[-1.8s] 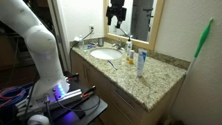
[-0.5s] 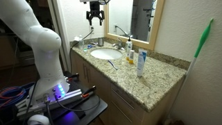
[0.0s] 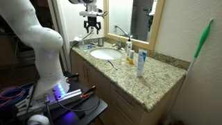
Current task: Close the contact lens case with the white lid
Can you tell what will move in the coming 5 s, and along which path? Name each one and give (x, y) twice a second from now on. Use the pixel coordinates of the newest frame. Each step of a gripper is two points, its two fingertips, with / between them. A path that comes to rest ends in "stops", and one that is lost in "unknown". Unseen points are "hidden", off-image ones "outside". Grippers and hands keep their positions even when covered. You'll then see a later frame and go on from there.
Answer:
gripper: (98, 34)/(89, 33) (94, 38)/(85, 36) (90, 43)/(81, 42) (89, 45)/(81, 44) (89, 50)/(82, 49) (88, 53)/(80, 51) (90, 53)/(82, 52) (90, 54)/(82, 53) (90, 55)/(83, 54) (89, 54)/(86, 54) (88, 54)/(85, 54)

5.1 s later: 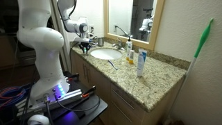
white contact lens case lid: (85, 53) (82, 46) (85, 47) (85, 48) (85, 48) (85, 49) (85, 50) (85, 50) (85, 51) stops
gripper: (87, 53)/(84, 53) (84, 46)/(81, 46) (86, 47)/(84, 47) (87, 48)/(84, 48) (86, 49)/(83, 49) (86, 49)/(83, 49) (86, 50)/(83, 50) (87, 50)/(84, 50) (87, 50)/(83, 50) (89, 48)/(81, 48) (87, 50)/(79, 50)

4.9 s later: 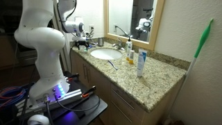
gripper: (87, 50)/(79, 50) (86, 51)/(80, 50) (85, 52)/(83, 52) (85, 52)/(82, 52) (84, 49)/(82, 49) (85, 48)/(82, 48) (85, 49)/(83, 49) (85, 49)/(83, 49) (86, 49)/(83, 49) stops

